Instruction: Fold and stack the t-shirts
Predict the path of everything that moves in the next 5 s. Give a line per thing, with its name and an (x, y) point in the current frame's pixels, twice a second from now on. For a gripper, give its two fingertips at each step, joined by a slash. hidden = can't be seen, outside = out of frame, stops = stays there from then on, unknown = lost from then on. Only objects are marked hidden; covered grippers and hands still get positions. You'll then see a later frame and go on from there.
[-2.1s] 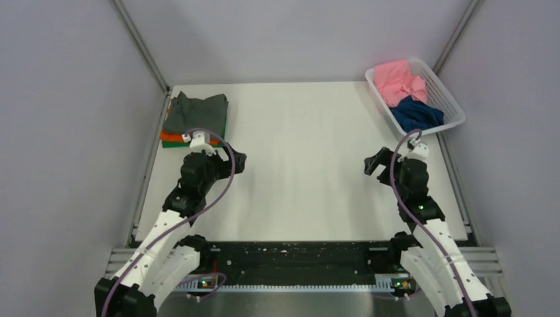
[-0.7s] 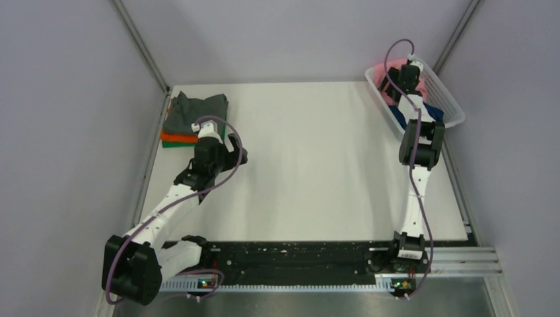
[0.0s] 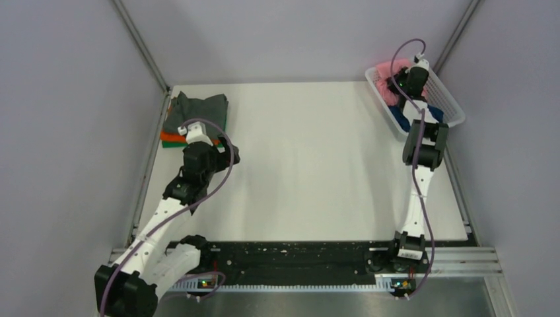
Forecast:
pink t-shirt: (399, 83) (403, 62) (337, 65) (270, 128) (308, 174) (308, 174) (308, 174) (307, 174) (298, 162) (298, 140) (298, 161)
robot's left gripper: (214, 157)/(237, 148) (213, 160)/(235, 152) (213, 168)/(235, 160) (209, 176)/(230, 167) (224, 180)/(245, 169) (247, 154)/(267, 147) (257, 152)/(270, 149) (264, 155)/(264, 155) (243, 130)/(243, 130) (189, 110)/(189, 110) (187, 86)/(187, 86)
robot's right gripper: (386, 79)/(386, 80) (405, 19)/(406, 20) (322, 5)/(322, 5) (323, 75)/(324, 75) (358, 148)/(384, 156) (323, 149)/(342, 137) (320, 158)/(328, 140) (324, 151)/(324, 150) (348, 118)/(349, 118) (413, 95)/(414, 95) (419, 97)/(420, 97)

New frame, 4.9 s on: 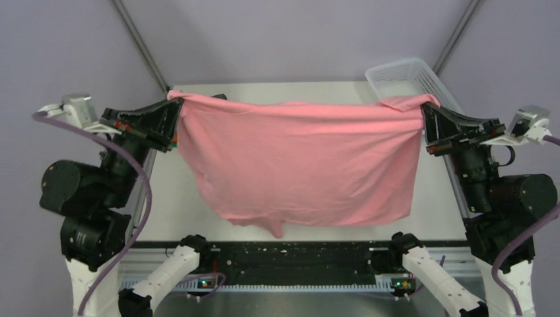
pink t-shirt: (300, 159) (285, 175) (285, 171) (285, 171) (287, 170) (298, 166) (300, 166) (300, 166) (300, 166) (301, 164) (304, 162)
robot's left gripper: (181, 94)/(181, 94) (232, 116)/(243, 112) (228, 115)/(249, 106) (228, 153)/(250, 144) (236, 165)/(256, 154) (254, 172)/(274, 161) (237, 182)/(260, 171) (230, 244)/(251, 239) (240, 242)/(246, 240) (249, 226)/(249, 226) (255, 214)/(255, 214)
robot's right gripper: (425, 98)/(425, 98) (355, 123)/(362, 124) (341, 119)/(365, 123) (337, 160)/(360, 165) (338, 145)/(360, 152) (349, 129)/(370, 136) (364, 137)/(388, 147) (373, 165)/(396, 178) (374, 166)/(398, 180) (382, 183)/(398, 201) (382, 207)/(384, 211)

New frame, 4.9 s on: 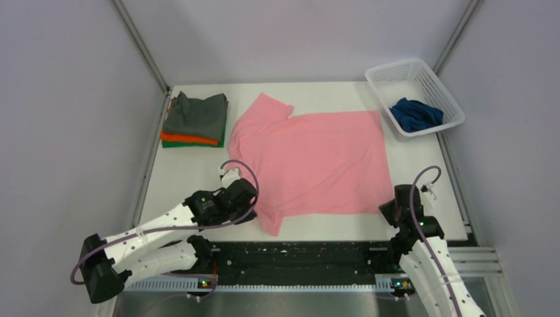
pink t-shirt: (304, 162) (304, 163) (303, 163) (306, 157) (307, 150) (306, 148) (306, 148) (305, 154) (301, 181) stops
robot's left gripper: (255, 214)/(255, 214) (254, 220)/(254, 220) (256, 228)/(256, 228) (268, 173)/(268, 173) (253, 142)/(253, 142) (252, 136)/(260, 132) (243, 154)/(263, 143) (246, 175)/(264, 163) (231, 216)/(249, 201) (242, 212)/(261, 198) (264, 187)/(284, 177)
robot's right gripper: (382, 207)/(384, 211) (384, 212)/(384, 213) (385, 210)/(385, 211) (380, 188)/(380, 188) (378, 166)/(379, 166) (377, 158)/(382, 162) (364, 140)/(387, 151) (339, 167)/(361, 172) (342, 202)/(364, 209) (344, 194)/(366, 202) (349, 185)/(372, 194)

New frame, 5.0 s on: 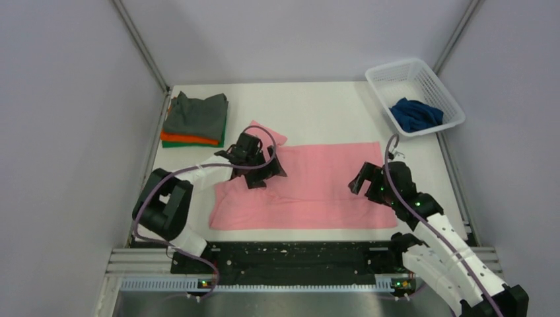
robot's left gripper: (266, 185)/(286, 175) (278, 138)/(299, 132) (237, 169)/(257, 157) (236, 183)/(255, 170) (235, 184)/(253, 170) (231, 185)/(250, 171) (236, 128)/(256, 119) (239, 123)/(257, 120) (247, 127)/(251, 126) (250, 131)/(250, 131) (251, 132)/(251, 132)
robot's right gripper: (350, 184)/(373, 193) (354, 173)/(378, 181) (280, 181)/(292, 170) (260, 190)/(266, 182) (266, 182)/(267, 181) (277, 172)/(295, 165) (331, 139)/(356, 144) (339, 141)/(364, 146) (344, 143)/(370, 149) (362, 138)/(385, 146) (367, 137)/(383, 144)

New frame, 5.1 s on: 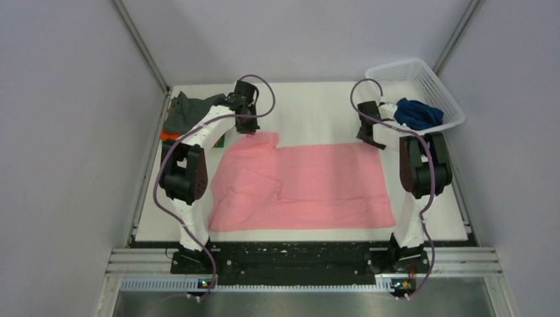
pink t-shirt: (298, 186) (298, 187) (299, 189) (301, 195) (302, 200) stops
robot's left gripper: (253, 133)/(253, 133) (251, 137)/(251, 137) (250, 145)/(250, 145) (240, 165)/(240, 165) (232, 196)/(233, 196) (232, 202)/(254, 191) (256, 195)/(279, 189) (248, 194)/(271, 188) (250, 190)/(272, 184) (253, 201)/(276, 196) (246, 202)/(270, 197)
robot's right gripper: (368, 138)/(382, 145) (375, 145)/(376, 146) (380, 150)/(381, 151) (385, 155)/(386, 156) (387, 171)/(390, 173) (369, 166)/(392, 176) (354, 171)/(376, 178) (354, 170)/(376, 177) (354, 171)/(376, 178) stops

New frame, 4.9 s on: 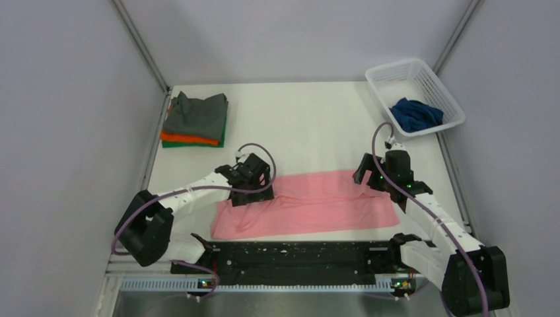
pink t-shirt: (303, 204) (303, 195) (303, 180) (303, 168) (301, 165) (301, 165) (301, 165) (301, 166) (301, 162) (301, 147) (301, 143)
robot's left gripper: (246, 203)/(270, 198) (247, 170)/(268, 159) (298, 114)/(312, 102) (312, 102)/(320, 88) (301, 90)/(315, 78) (275, 186)/(296, 181) (270, 232)/(280, 228) (278, 236)/(278, 236) (286, 211)/(286, 211) (287, 158)/(287, 158) (282, 149)/(282, 149)
robot's right gripper: (354, 175)/(376, 181) (341, 186)/(362, 190) (308, 234)/(326, 229) (285, 227)/(303, 216) (306, 216)/(328, 209) (321, 230)/(342, 229) (324, 230)/(330, 230) (326, 237)/(327, 237) (323, 213)/(324, 213) (323, 162)/(324, 162) (325, 146)/(325, 146)

